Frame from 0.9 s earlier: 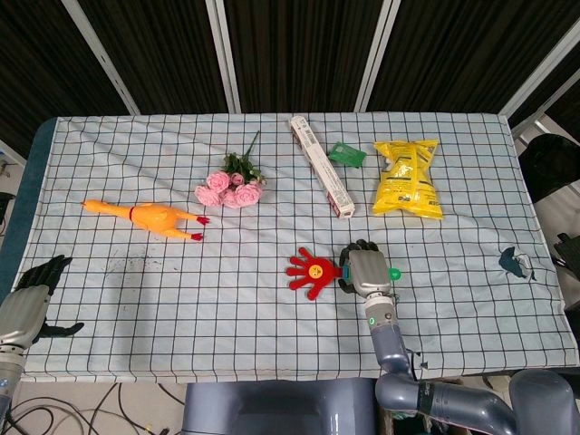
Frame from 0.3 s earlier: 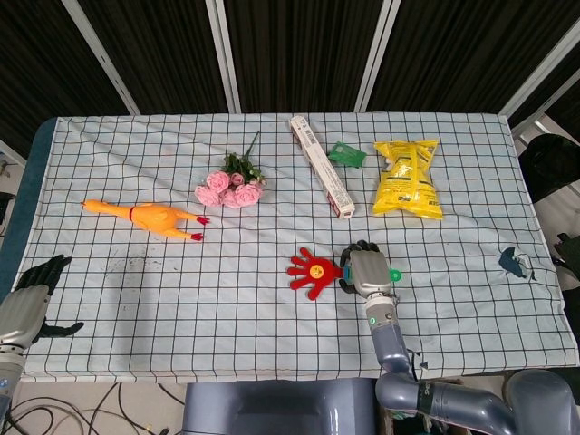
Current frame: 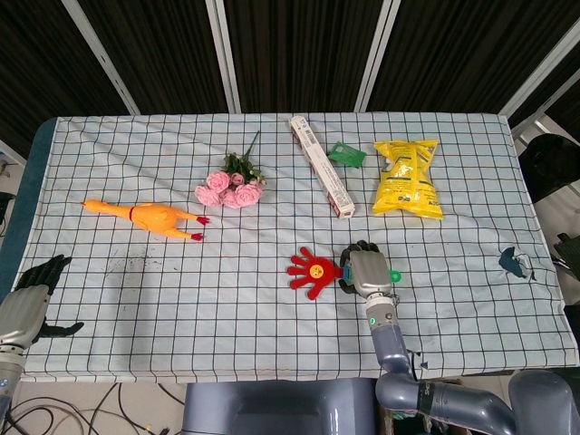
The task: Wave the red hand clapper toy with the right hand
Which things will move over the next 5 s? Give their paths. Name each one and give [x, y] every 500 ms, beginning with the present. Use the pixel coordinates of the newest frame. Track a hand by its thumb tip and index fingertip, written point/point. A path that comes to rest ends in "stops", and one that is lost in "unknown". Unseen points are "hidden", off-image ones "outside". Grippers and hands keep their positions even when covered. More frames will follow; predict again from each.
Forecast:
red hand clapper toy: [337, 273] [337, 271] [337, 266] [338, 255] [339, 233] [342, 245] [343, 231] [346, 224] [362, 243] [360, 233] [372, 203]
right robot hand: [341, 279]/[342, 265] [340, 278]/[342, 266] [339, 275]/[341, 264] [340, 265]/[344, 253] [342, 246]/[348, 234] [347, 257]/[351, 244] [349, 244]/[354, 230] [352, 239]/[357, 225] [364, 254]/[367, 241] [364, 246]/[369, 233] [378, 225]/[384, 213]

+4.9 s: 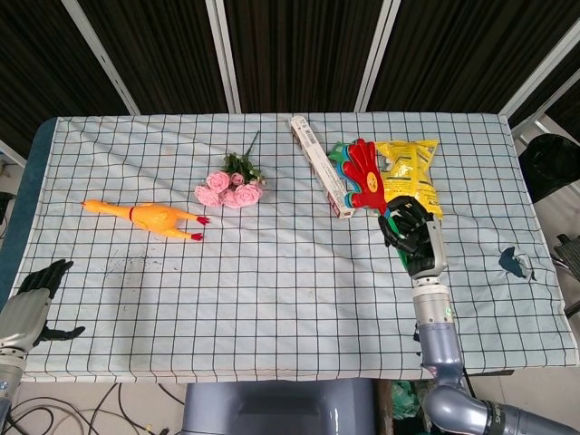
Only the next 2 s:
red hand clapper toy: [374, 195] [362, 236] [352, 269] stops
right robot hand: [381, 218]/[388, 207] [366, 251]/[371, 238] [353, 277]/[356, 264] [361, 285]/[362, 242] [410, 295]/[411, 237]

